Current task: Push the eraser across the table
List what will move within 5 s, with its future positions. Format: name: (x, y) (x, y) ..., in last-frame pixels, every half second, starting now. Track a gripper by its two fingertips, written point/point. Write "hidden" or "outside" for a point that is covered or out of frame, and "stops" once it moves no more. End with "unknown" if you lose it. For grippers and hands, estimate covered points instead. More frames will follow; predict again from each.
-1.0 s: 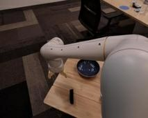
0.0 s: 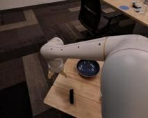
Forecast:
black eraser: (71, 97) (71, 97) (71, 97) (71, 97) (71, 97) (71, 97) (71, 97) (71, 97) (71, 97) (71, 97) (63, 96)
robot's right gripper: (52, 78)/(66, 76) (52, 78)/(66, 76) (52, 77)/(66, 76) (52, 77)/(66, 76) (55, 77)/(69, 76) (69, 75)/(83, 76) (84, 89)/(100, 89) (84, 91)/(100, 90) (81, 95)/(97, 92) (81, 98)/(95, 95) (67, 101)/(79, 92)

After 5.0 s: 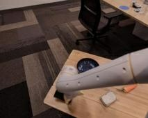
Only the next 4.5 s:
black eraser: (63, 96) (62, 97) (62, 97) (62, 97) (62, 97) (61, 97) (61, 96) (60, 96) (55, 94) (44, 94)
robot's right gripper: (67, 101)/(79, 92) (56, 98)/(69, 88) (70, 94)/(84, 89) (77, 96)/(91, 94) (76, 100)/(90, 96) (69, 100)/(83, 95) (70, 99)/(84, 95) (72, 100)/(86, 96) (64, 98)/(76, 91) (51, 96)/(63, 87)

